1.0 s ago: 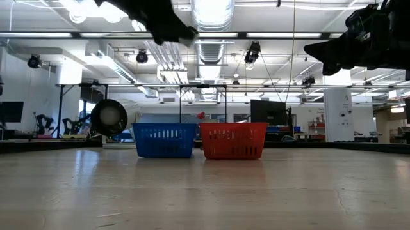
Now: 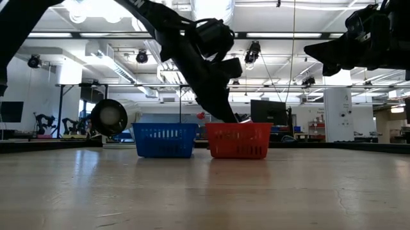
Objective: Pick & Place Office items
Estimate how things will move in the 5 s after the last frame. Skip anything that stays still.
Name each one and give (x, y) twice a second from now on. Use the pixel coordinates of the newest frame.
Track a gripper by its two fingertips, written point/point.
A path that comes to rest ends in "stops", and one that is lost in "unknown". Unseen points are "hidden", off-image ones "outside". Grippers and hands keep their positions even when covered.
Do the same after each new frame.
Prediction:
small white office item: (241, 126) (242, 126) (235, 136) stops
robot's left gripper: (234, 130)/(235, 130) (233, 132)/(234, 132) (231, 127)/(233, 126) (220, 78)/(219, 74) (156, 24)/(155, 23) (117, 33)/(117, 33) (105, 56)/(105, 56) (105, 60)/(104, 60) (105, 62)/(105, 62) (105, 66)/(105, 66) (108, 70)/(108, 70)
robot's right gripper: (304, 50)/(304, 50) (304, 50)/(304, 50) (304, 50)/(304, 50) (304, 50)/(304, 50) (304, 50)/(304, 50) (304, 50)/(304, 50) (303, 51)/(303, 51) (302, 60)/(302, 60) (302, 62)/(302, 62) (301, 68)/(301, 68) (301, 68)/(301, 68)

